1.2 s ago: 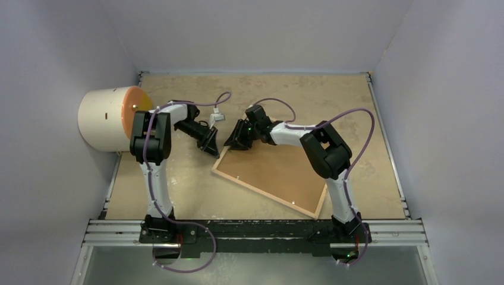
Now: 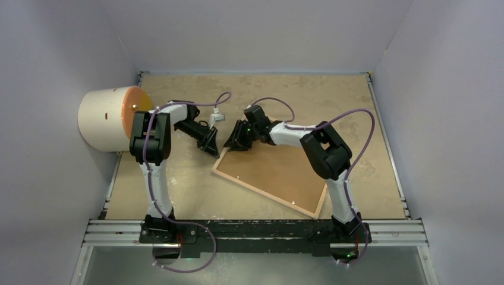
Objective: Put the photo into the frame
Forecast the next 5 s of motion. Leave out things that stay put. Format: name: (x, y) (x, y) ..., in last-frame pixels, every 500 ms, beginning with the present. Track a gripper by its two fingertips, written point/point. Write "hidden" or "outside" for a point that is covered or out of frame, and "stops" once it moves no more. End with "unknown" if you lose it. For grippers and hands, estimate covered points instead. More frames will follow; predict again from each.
white picture frame with photo: (280, 160) (280, 160) (280, 160) (280, 160) (279, 161) (274, 164) (271, 159) (268, 155) (266, 151) (266, 149) (263, 145)
robot's left gripper: (219, 155)/(220, 157) (218, 153)/(220, 156) (212, 145)/(216, 152) (207, 143)/(212, 153) (205, 145)/(210, 155) (201, 140)/(204, 161) (204, 123)/(202, 147) (217, 127)/(210, 141) (218, 126)/(215, 131) stops
robot's right gripper: (225, 147)/(230, 150) (232, 142)/(243, 143) (246, 186)/(257, 179) (249, 194)/(258, 186) (256, 193)/(262, 188) (245, 180)/(245, 179) (237, 159)/(238, 159) (235, 159)/(235, 158) (233, 151)/(249, 139) (247, 169)/(260, 150) (259, 159)/(263, 154)

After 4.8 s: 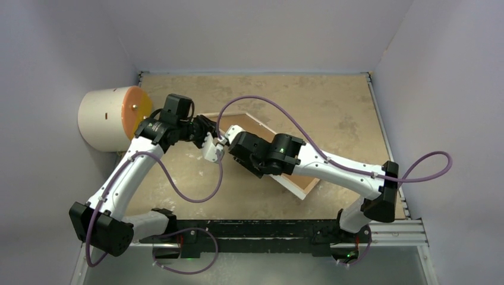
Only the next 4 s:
white picture frame with photo: (266, 148) (258, 140) (262, 122) (254, 136) (250, 146) stops
robot's left gripper: (217, 126)/(215, 131) (211, 90)/(212, 116) (186, 61)/(202, 88) (190, 89)/(205, 109) (190, 105)/(205, 123) (188, 111)/(204, 127) (182, 134)/(201, 142) (180, 133)/(201, 140) (179, 129)/(201, 136)
robot's right gripper: (257, 165)/(264, 155) (253, 144)/(258, 139) (272, 99)/(277, 99) (283, 135)/(287, 136) (279, 148)/(284, 151) (292, 142)/(309, 151) (334, 139)/(354, 150) (331, 135)/(353, 143) (330, 125)/(352, 132)

